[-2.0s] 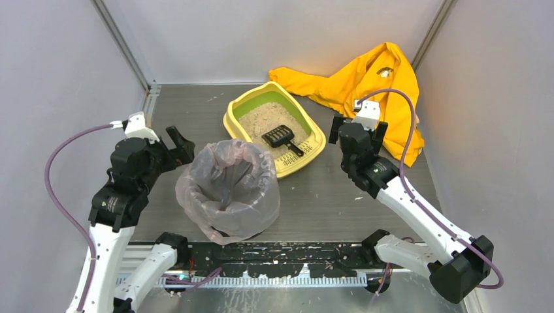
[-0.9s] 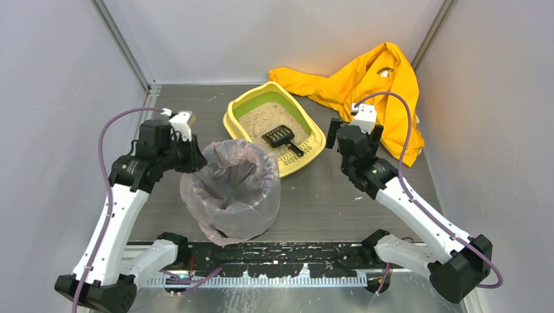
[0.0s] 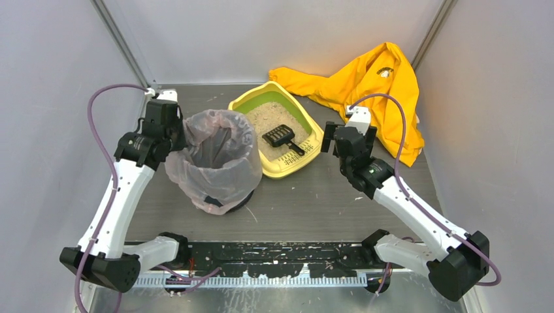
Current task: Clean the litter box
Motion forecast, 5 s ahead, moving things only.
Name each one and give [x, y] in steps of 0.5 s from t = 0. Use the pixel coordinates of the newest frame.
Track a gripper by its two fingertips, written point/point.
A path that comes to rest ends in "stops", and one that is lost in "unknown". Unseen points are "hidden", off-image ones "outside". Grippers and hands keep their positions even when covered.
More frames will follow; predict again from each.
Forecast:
bin lined with translucent bag: [215, 161] [205, 149] [202, 144] stops
yellow litter box: [276, 130] [277, 130] [277, 130] [277, 130] [279, 133] [283, 140] [281, 149] stops
black slotted scoop: [282, 139] [282, 139] [282, 139] [282, 139] [284, 142] [290, 151] [286, 161] stops
pale litter clump: [257, 134] [257, 134] [257, 134] [257, 134] [259, 136] [264, 140] [263, 146] stops
robot's left gripper: [177, 140]/[178, 139] [159, 130]/[162, 129] [151, 143]/[177, 128] [158, 141]/[184, 128] [161, 141]/[186, 129] [165, 142]/[190, 132] [166, 145]/[191, 135] [166, 146]/[192, 136] [169, 148]/[194, 138] stops
robot's right gripper: [330, 137]/[358, 140] [323, 140]/[350, 142] [324, 130]/[349, 137] [310, 131]/[333, 138] [308, 139]/[329, 147] [315, 152]/[337, 161] [307, 168]/[330, 177] [302, 171]/[325, 180] [312, 170]/[336, 179] [299, 155]/[322, 156] [283, 161]/[305, 156]

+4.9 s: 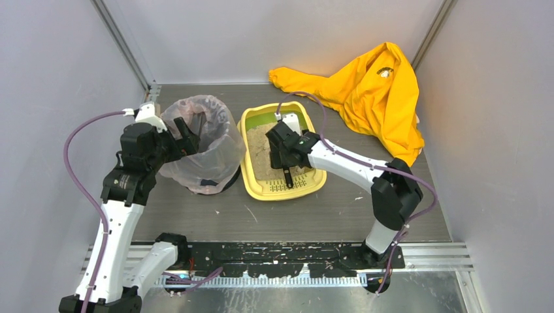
black slotted scoop: [284, 163] [281, 163] [280, 163] [280, 163] [281, 162] [283, 158] [284, 147] [279, 147] [274, 143] [281, 162] [277, 168]
robot's left gripper: [171, 144]/[197, 137] [171, 144]/[198, 138] [171, 144]/[198, 138] [172, 144]/[199, 138] [172, 144]/[199, 138] [172, 144]/[199, 138] [181, 143]/[206, 139] [193, 134]/[214, 141] [216, 129]/[229, 151] [230, 130]/[234, 162] [256, 148]/[249, 183]
robot's right gripper: [283, 160]/[305, 155] [279, 164]/[297, 159] [276, 165]/[297, 159] [273, 169]/[294, 163] [281, 168]/[286, 167] [283, 162]/[289, 160] [290, 153]/[296, 152] [283, 151]/[286, 152] [281, 149]/[280, 150] [293, 171]/[290, 171] [288, 176]/[286, 177]

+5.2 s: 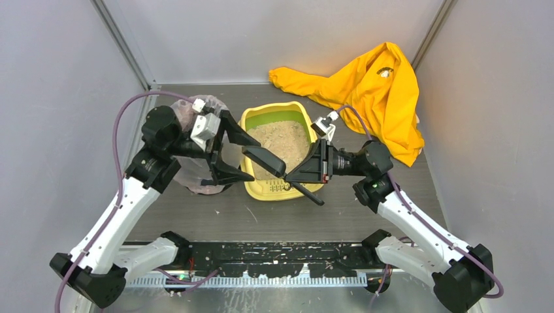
black slotted scoop: [276, 169] [276, 169] [275, 156] [273, 143] [270, 144] [269, 144] [271, 143] [270, 145] [269, 145] [279, 126] [300, 100]
robot's left gripper: [260, 147]/[254, 178] [266, 158]/[266, 158] [260, 147]/[260, 147] [258, 142]/[258, 142] [256, 144]/[256, 144] [255, 144]/[256, 144] [257, 143]/[257, 143] [257, 147]/[257, 147] [256, 146]/[257, 147] [240, 147]/[253, 152] [201, 144]/[224, 154]
robot's right gripper: [286, 177]/[284, 178] [284, 182]/[282, 183] [303, 159]/[313, 152] [318, 151]/[336, 145] [298, 153]/[311, 142] [307, 155]/[316, 137] [298, 148]/[308, 131] [295, 142]/[305, 126] [298, 140]/[300, 137] [303, 121]/[305, 119] [313, 96]/[317, 97]

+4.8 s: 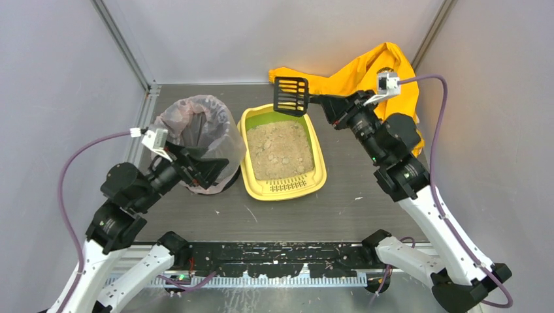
black slotted scoop: [299, 98] [295, 108] [288, 119] [281, 131] [279, 135] [278, 137] [284, 133] [291, 129] [297, 126] [297, 128] [294, 131]
pale litter clump: [263, 146] [263, 146] [263, 146] [263, 146] [262, 147] [261, 147] [268, 139] [274, 134] [281, 129] [283, 131] [281, 136]
robot's left gripper: [209, 148]/[229, 158] [200, 143]/[225, 151] [194, 142]/[221, 147] [195, 142]/[222, 147] stops
robot's right gripper: [320, 95]/[323, 95] [300, 111]/[304, 112] [292, 120]/[295, 120] [287, 122]/[290, 123] [283, 126]/[286, 127] [289, 128]/[291, 129] [301, 127]/[304, 128] [318, 121]/[318, 123] [323, 121]/[323, 123] [319, 124]/[319, 126] [319, 127]/[319, 129]

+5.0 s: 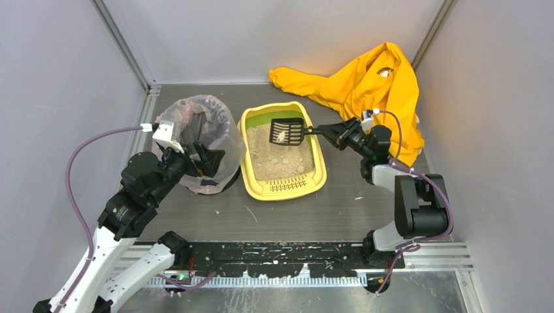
black slotted scoop: [294, 131] [293, 134] [294, 123] [264, 96] [226, 105] [208, 115] [200, 117] [241, 74] [287, 92] [297, 119] [295, 141]
pale litter clump: [281, 136] [281, 139] [280, 128] [249, 103] [216, 116] hidden hidden hidden hidden hidden hidden
robot's left gripper: [198, 145]/[224, 150] [197, 145]/[223, 150] [196, 146]/[222, 151] [186, 149]/[213, 152] [176, 152]/[203, 153] [175, 153]/[202, 155] [176, 154]/[204, 155] [170, 155]/[198, 155] [179, 148]/[207, 149] [196, 140]/[224, 141] [195, 141]/[221, 143]
robot's right gripper: [319, 127]/[319, 129] [320, 130]/[321, 132] [320, 123]/[320, 125] [297, 88]/[297, 90] [245, 95]/[246, 97] [214, 119]/[218, 117] [201, 117]/[204, 114] [242, 68]/[245, 66] [317, 90]/[319, 91] [307, 117]/[310, 118] [301, 129]/[305, 129]

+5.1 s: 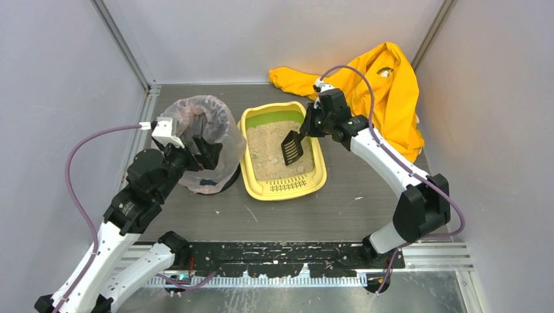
black slotted scoop: [295, 144] [285, 146] [280, 145] [286, 138] [288, 127] [287, 125] [287, 123] [287, 123] [287, 121] [288, 112] [285, 111]
pale litter clump: [273, 159] [269, 158] [268, 155] [274, 145] [274, 133] [273, 132] [272, 131] [270, 132] [265, 129] [266, 119] [264, 118]
robot's left gripper: [194, 141]/[221, 143] [217, 133]/[242, 134] [217, 130]/[242, 132] [217, 130]/[243, 132] [220, 131]/[245, 133] [222, 131]/[246, 133] [224, 131]/[248, 133] [224, 131]/[248, 133] [221, 131]/[245, 133] stops
robot's right gripper: [301, 130]/[305, 130] [289, 132]/[292, 132] [286, 134]/[289, 135] [300, 123]/[303, 124] [300, 114]/[302, 115] [300, 119]/[302, 120] [303, 114]/[305, 115] [303, 113]/[305, 114] [309, 116]/[310, 118] [316, 105]/[317, 107] [308, 106]/[308, 108]

